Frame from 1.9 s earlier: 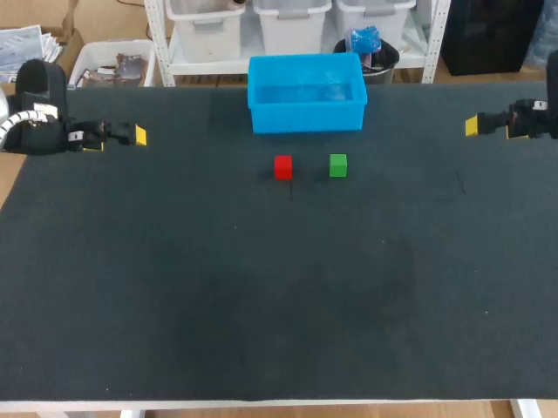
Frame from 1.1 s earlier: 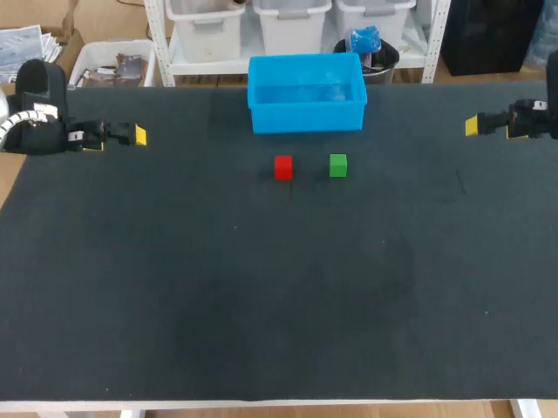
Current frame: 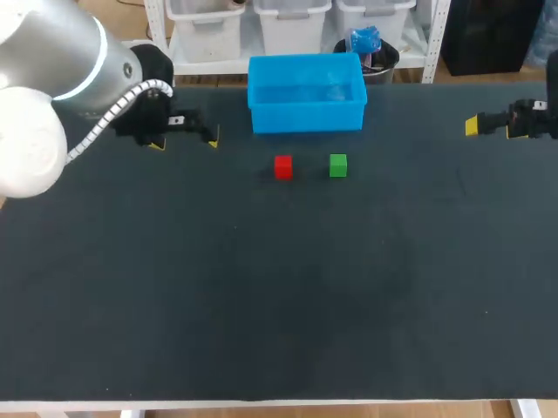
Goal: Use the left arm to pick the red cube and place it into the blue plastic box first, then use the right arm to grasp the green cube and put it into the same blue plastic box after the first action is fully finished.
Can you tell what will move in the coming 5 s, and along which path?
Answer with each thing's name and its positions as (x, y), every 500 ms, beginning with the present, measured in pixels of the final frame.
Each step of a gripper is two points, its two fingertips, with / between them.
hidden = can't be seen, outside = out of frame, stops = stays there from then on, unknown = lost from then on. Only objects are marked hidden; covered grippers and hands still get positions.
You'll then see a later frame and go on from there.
robot's left gripper: (162, 146)/(211, 143) (179, 150)/(228, 147) (230, 146)/(279, 143) (234, 144)/(283, 141) (248, 146)/(297, 144) (256, 151)/(304, 149) (258, 160)/(305, 158) (259, 169)/(305, 167) (258, 171)/(303, 168) (258, 172)/(298, 169) (273, 171)/(289, 170)

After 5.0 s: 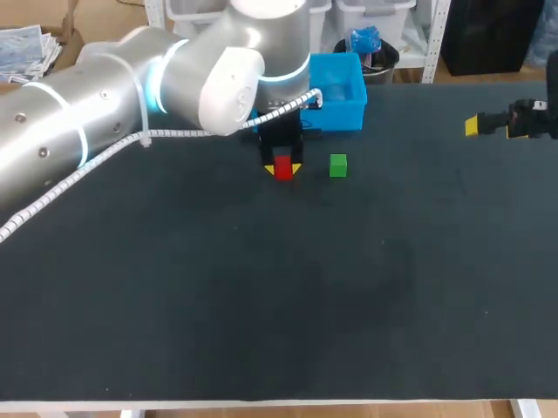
red cube: (283, 167) (281, 116) (273, 83) (266, 83) (266, 82) (273, 69) (283, 61) (285, 73) (291, 100) hidden (299, 109)
robot's left gripper: (273, 171)/(289, 170) (278, 120)/(294, 120) (264, 79)/(280, 82) (259, 81)/(274, 86) (259, 82)/(274, 86) (268, 67)/(283, 71) (278, 58)/(291, 62) (280, 73)/(293, 77) (277, 84)/(294, 88) (273, 71)/(310, 78) (258, 66)/(296, 74)

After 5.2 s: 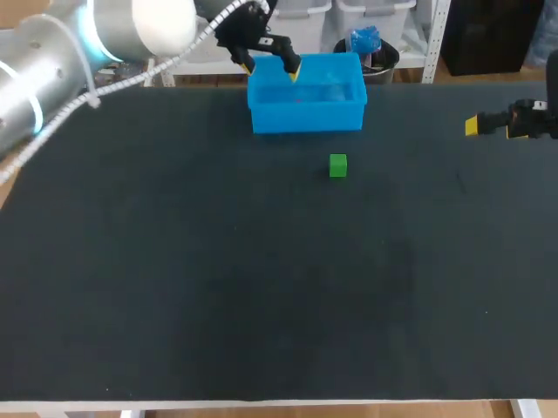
robot's left gripper: (252, 70)/(292, 78) (221, 96)/(263, 104) (192, 133)/(233, 144) (189, 136)/(228, 148) stops
robot's right gripper: (466, 131)/(504, 134) (466, 131)/(504, 134) (466, 131)/(504, 134) (466, 131)/(504, 134) (428, 138)/(469, 134) (394, 141)/(439, 133) (394, 150)/(442, 142) (347, 150)/(396, 144) (326, 148)/(374, 143) (323, 157)/(369, 153) (321, 168)/(366, 163)

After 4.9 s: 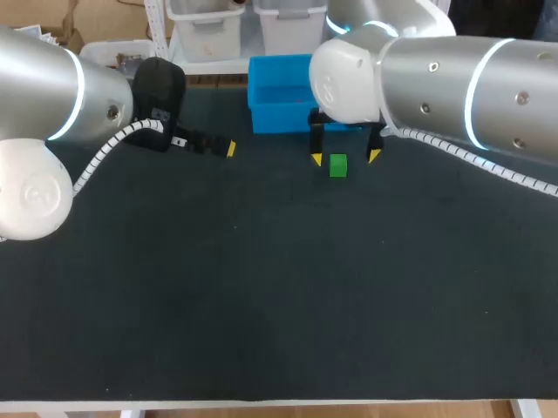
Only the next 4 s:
green cube: (338, 165) (340, 165) (341, 165) (342, 139) (343, 96) (345, 81) (345, 80) (342, 75) hidden
robot's right gripper: (322, 166)/(367, 162) (320, 171)/(365, 166) (334, 172)/(351, 171) (332, 152)/(348, 151) (334, 94)/(350, 93) (334, 89)/(351, 88) (333, 87)/(350, 86) (331, 82)/(347, 80) (329, 80)/(344, 78)

